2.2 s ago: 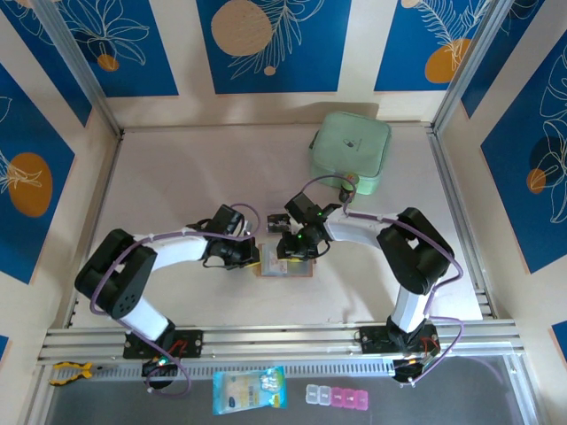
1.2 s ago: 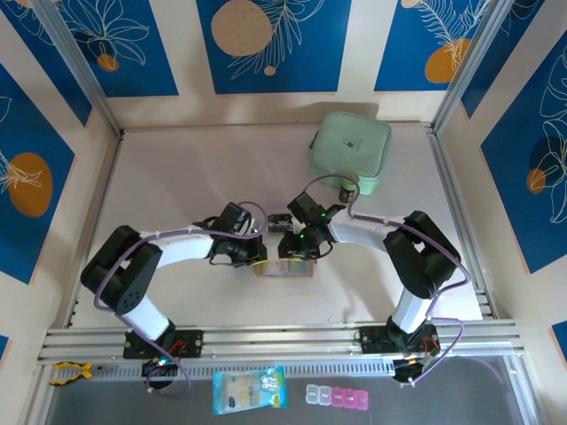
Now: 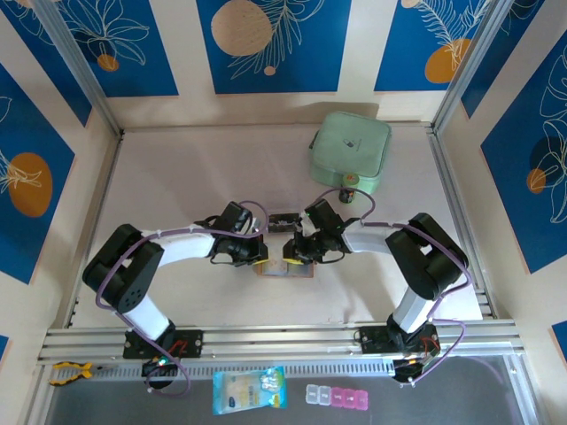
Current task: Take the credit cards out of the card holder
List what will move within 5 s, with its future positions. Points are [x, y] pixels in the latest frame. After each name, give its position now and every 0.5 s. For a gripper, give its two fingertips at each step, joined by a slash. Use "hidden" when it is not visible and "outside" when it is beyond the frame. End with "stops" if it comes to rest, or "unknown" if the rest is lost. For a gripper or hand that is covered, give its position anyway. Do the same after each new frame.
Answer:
white patterned credit card: [279, 259] [279, 259] [280, 258] [279, 259] [279, 259] [279, 259] [279, 259] [281, 259] [284, 259] [292, 259] [297, 259]
robot's right gripper: [289, 251]/[293, 252] [290, 249]/[292, 250] [294, 248]/[296, 248] [292, 249]/[294, 249] [290, 250]/[293, 251] [290, 250]/[291, 250] [293, 250]/[294, 251] [295, 251]/[295, 251] [298, 251]/[299, 251] [307, 250]/[307, 250] [310, 250]/[311, 250]

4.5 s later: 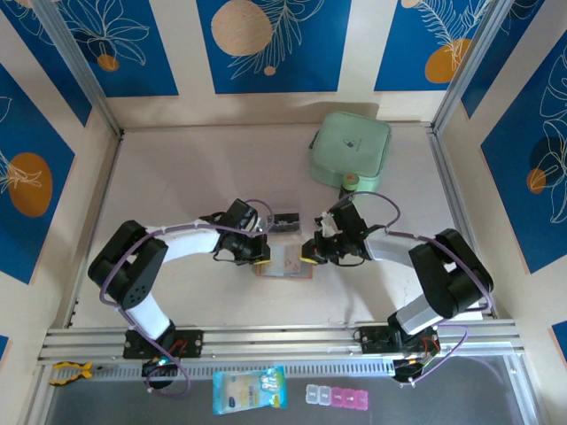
white patterned credit card: [292, 259] [297, 259] [295, 259] [295, 258] [297, 253] [297, 232] [291, 227] [287, 205] stops
robot's left gripper: [271, 256]/[271, 256] [271, 256]/[272, 256] [273, 251]/[276, 250] [271, 253]/[274, 252] [265, 251]/[268, 250] [257, 247]/[260, 246] [253, 248]/[256, 247] [248, 250]/[251, 249] stops
robot's right gripper: [307, 250]/[307, 250] [310, 250]/[310, 250] [307, 249]/[308, 249] [304, 250]/[307, 251] [309, 248]/[310, 248] [311, 227]/[311, 227] [308, 219]/[309, 219] [304, 197]/[304, 197] [302, 198]/[302, 198] [304, 206]/[304, 202] [303, 195]/[304, 191]

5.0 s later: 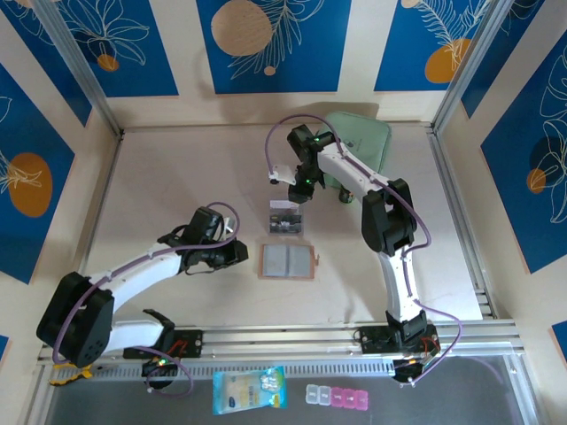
robot's left gripper: [244, 252]/[248, 251] [244, 252]/[248, 251] [244, 252]/[248, 251] [246, 251]/[250, 250] [254, 256]/[256, 255] [264, 256]/[265, 256] stops
robot's right gripper: [303, 196]/[304, 191] [300, 193]/[302, 187] [298, 195]/[300, 188] [297, 192]/[300, 185] [280, 213]/[285, 210] [284, 234]/[288, 234] [285, 241]/[293, 242] [283, 244]/[291, 245] [277, 249]/[288, 251] [277, 254]/[288, 256] [279, 254]/[290, 256]

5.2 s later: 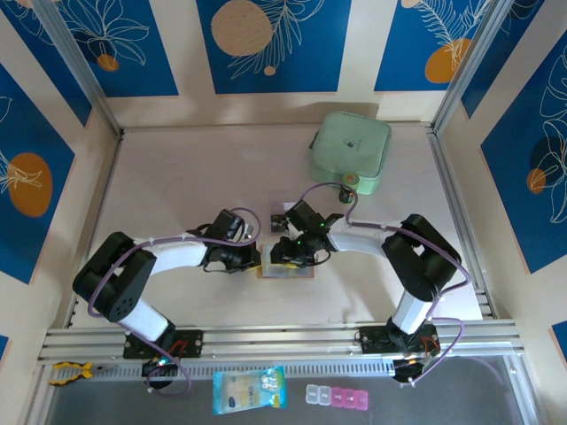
robot's left gripper: [262, 260]/[262, 260] [261, 259]/[261, 259] [271, 252]/[277, 250] [273, 255]/[280, 252] [278, 253]/[283, 252] [282, 248]/[289, 246] [298, 252]/[302, 251] [302, 254]/[310, 252] [305, 249]/[313, 248] [288, 250]/[294, 248] [269, 253]/[273, 252]
robot's right gripper: [281, 254]/[291, 256] [285, 255]/[293, 257] [287, 256]/[294, 259] [288, 256]/[294, 258] [287, 255]/[293, 258] [295, 243]/[303, 247] [314, 241]/[322, 246] [319, 243]/[328, 248] [320, 244]/[329, 249] [312, 247]/[320, 252] [294, 246]/[303, 249]

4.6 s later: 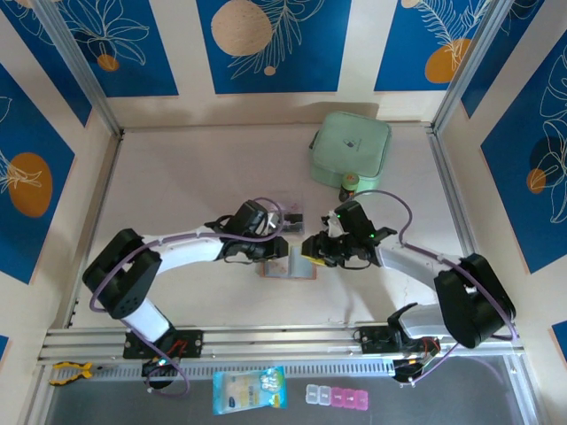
robot's left gripper: [283, 250]/[290, 248] [268, 253]/[271, 252] [266, 259]/[268, 259] [266, 259]/[269, 258] [268, 257]/[272, 256] [269, 257]/[272, 256] [269, 257]/[272, 256] [268, 257]/[271, 257] [268, 255]/[270, 254] [277, 255]/[278, 255] [276, 258]/[277, 258]
robot's right gripper: [308, 247]/[316, 251] [292, 245]/[301, 249] [287, 247]/[297, 250] [285, 249]/[295, 251] [285, 250]/[294, 252] [287, 252]/[295, 254] [289, 253]/[297, 254] [292, 253]/[300, 254] [295, 252]/[303, 253] stops

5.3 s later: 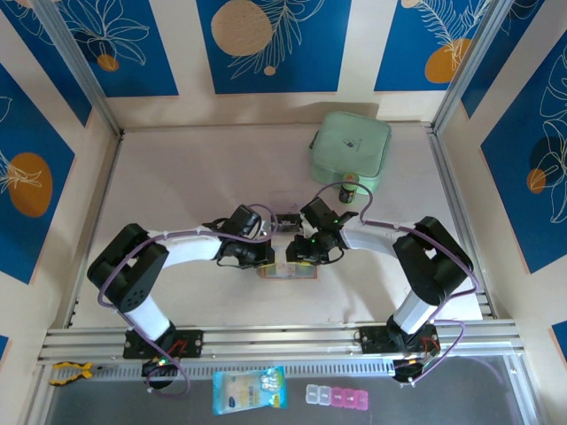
pale pink patterned credit card: [285, 261] [284, 261] [284, 261] [285, 261] [292, 259] [300, 252] [299, 235] [298, 218] [294, 206] [289, 201] [286, 205]
robot's left gripper: [276, 258]/[276, 258] [275, 258]/[276, 258] [276, 258]/[276, 258] [276, 258]/[276, 258] [276, 258]/[276, 258] [275, 254]/[276, 254] [270, 243]/[271, 243] [261, 237]/[263, 237] [260, 233]/[263, 232] stops
robot's right gripper: [297, 253]/[305, 254] [293, 252]/[301, 253] [295, 253]/[300, 254] [297, 253]/[298, 253] [305, 250]/[306, 250] [313, 242]/[314, 242] [320, 230]/[320, 230] [315, 209]/[315, 209] [308, 192]/[308, 192] [305, 194]/[305, 194] [303, 197]/[304, 193]

